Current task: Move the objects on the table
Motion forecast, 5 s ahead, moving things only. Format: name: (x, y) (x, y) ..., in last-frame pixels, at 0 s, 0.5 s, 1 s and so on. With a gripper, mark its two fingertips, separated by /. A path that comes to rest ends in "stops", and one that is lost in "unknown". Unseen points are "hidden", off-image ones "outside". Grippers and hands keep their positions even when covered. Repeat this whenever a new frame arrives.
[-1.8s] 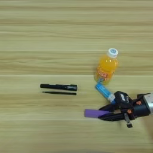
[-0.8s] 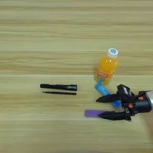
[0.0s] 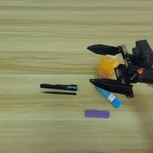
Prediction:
thick black pen: (59, 87) (59, 87) (59, 87) (59, 87) (59, 87) (59, 87) (58, 89) (58, 93) (57, 93) (56, 87) (55, 81)
thin black tweezers: (60, 93) (60, 93) (60, 93) (60, 93) (60, 93) (60, 93) (59, 93) (59, 96) (59, 99) (59, 100) (58, 101)
black robot gripper: (87, 48)/(89, 80) (60, 37)/(50, 64) (49, 64)/(43, 89) (51, 69)/(45, 94) (54, 74)/(47, 98) (56, 79)/(49, 102) (56, 83)/(51, 103) (56, 90)/(53, 102) (55, 90)/(53, 98) (55, 84)/(53, 92) (55, 78)/(53, 86)

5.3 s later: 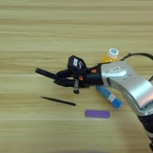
thick black pen: (55, 77) (95, 49) (135, 21) (144, 26) (134, 49) (129, 63) (124, 73) (123, 76) stops
black robot gripper: (55, 75)/(53, 82) (94, 47)/(91, 53) (132, 19)/(129, 24) (143, 24)/(139, 28) (133, 47)/(130, 52) (127, 60)/(124, 65) (122, 70)/(119, 75) (121, 72)/(118, 76) (120, 69)/(116, 76) (125, 60)/(118, 71) (134, 48)/(123, 63)

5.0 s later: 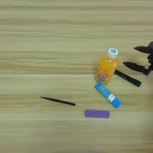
orange juice bottle: (107, 67) (107, 67) (107, 67) (107, 66) (107, 65) (105, 64) (93, 62) (83, 63) (78, 70) (74, 77) (74, 77)
black robot gripper: (134, 48)/(123, 63) (137, 24)/(123, 42) (127, 16)/(115, 41) (120, 29)/(110, 50) (112, 43)/(105, 59) (104, 53)/(99, 66) (91, 51)/(87, 65) (80, 50)/(76, 66) (75, 58)/(72, 74) (71, 64)/(68, 81) (70, 64)/(67, 85)

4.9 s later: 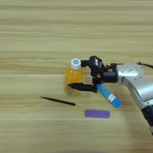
blue glue stick: (109, 95) (109, 95) (109, 95) (109, 95) (109, 95) (109, 95) (109, 95) (109, 94) (110, 93) (108, 90) (103, 82)
black robot gripper: (71, 64)/(67, 85) (70, 62)/(67, 87) (75, 52)/(71, 77) (79, 42)/(75, 67) (96, 43)/(91, 67) (103, 61)/(98, 83) (106, 75)/(102, 94) (107, 80)/(103, 95) (107, 85)/(105, 96) (105, 85)/(103, 93) (100, 78)/(98, 85)

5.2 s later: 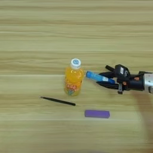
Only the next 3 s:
blue glue stick: (100, 79) (98, 81) (96, 83) (95, 85) stops
black robot gripper: (98, 75)/(96, 82) (95, 76)/(94, 84) (93, 78)/(91, 86) (92, 76)/(90, 89) (93, 68)/(90, 86) (93, 60)/(90, 83) (98, 68)/(96, 94)

